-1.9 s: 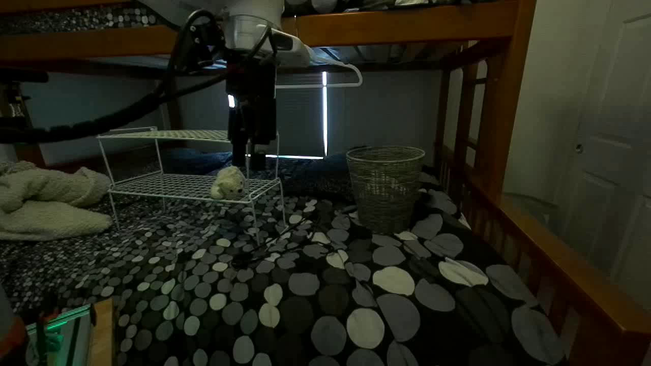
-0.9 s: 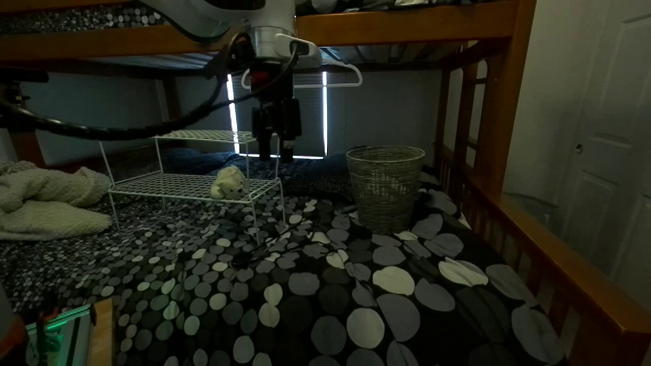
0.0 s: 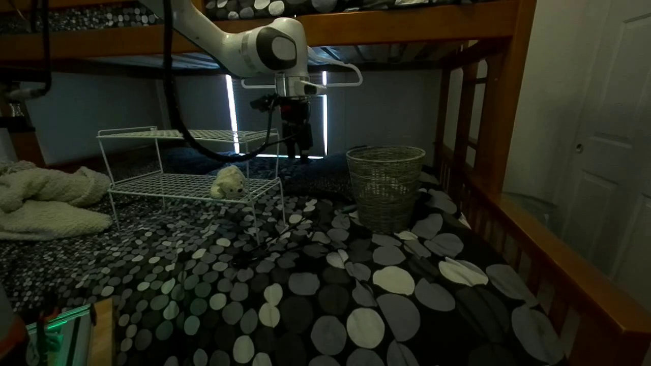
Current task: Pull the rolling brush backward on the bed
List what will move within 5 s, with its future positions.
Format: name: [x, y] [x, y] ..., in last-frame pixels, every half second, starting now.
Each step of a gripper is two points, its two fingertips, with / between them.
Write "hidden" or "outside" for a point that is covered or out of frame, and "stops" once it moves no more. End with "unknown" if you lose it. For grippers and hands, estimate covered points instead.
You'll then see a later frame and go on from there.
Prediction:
gripper: [305, 163]/[293, 159] [315, 171]/[304, 167] [322, 176]/[309, 173] [324, 175]/[311, 172] [333, 192]/[321, 187] [337, 199]/[325, 193] [339, 207]/[327, 201] [346, 211]/[334, 203] [348, 210]/[336, 202] stops

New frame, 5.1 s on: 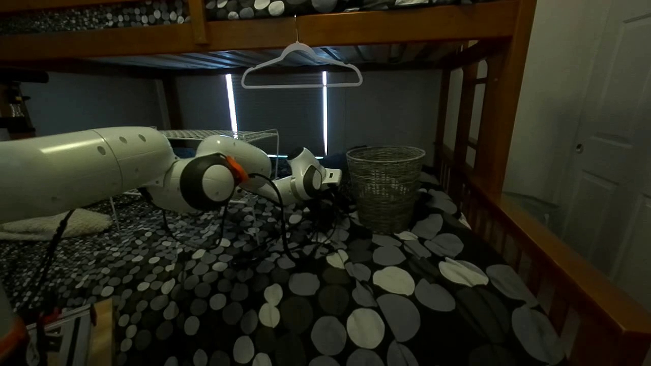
gripper: [349, 211]/[339, 201] [351, 211]/[342, 202] [346, 210]/[344, 208] [347, 213]/[342, 206] [346, 212]/[335, 201] [344, 213]/[336, 206] [342, 212]/[339, 209] [341, 215]/[338, 212] [337, 215]/[334, 213] [336, 212]/[333, 210] [329, 212]/[326, 210]

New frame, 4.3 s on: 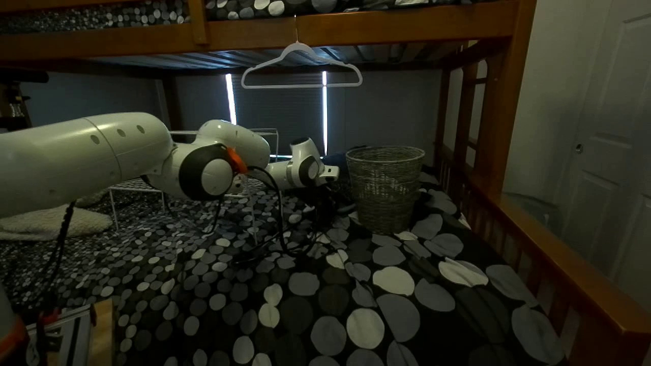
lint roller with blue-grey handle: [360, 207] [360, 207] [360, 207] [360, 207] [360, 207] [360, 207] [360, 207] [354, 207] [342, 206] [331, 209] [323, 217]
gripper: [336, 214]/[333, 212] [334, 210]/[331, 209] [326, 214]/[323, 212] [337, 210]/[329, 204] [346, 214]/[334, 206] [345, 215]/[335, 208] [340, 213]/[337, 211] [337, 215]/[334, 212] [322, 211]/[319, 208] [306, 216]/[303, 212] [296, 218]/[292, 215]

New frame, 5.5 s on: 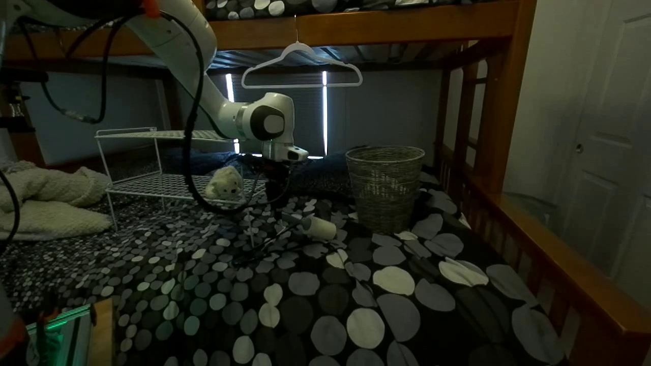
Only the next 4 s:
lint roller with blue-grey handle: [308, 225] [335, 241] [361, 249] [362, 250] [363, 247] [356, 244] [350, 245] stops
gripper: [279, 218]/[276, 215] [300, 225]/[298, 224] [328, 218]/[326, 219] [333, 218]/[332, 218] [330, 222]/[329, 221] [318, 234]/[318, 231] [313, 241]/[312, 235] [311, 223]/[313, 211] [307, 225]/[315, 214]

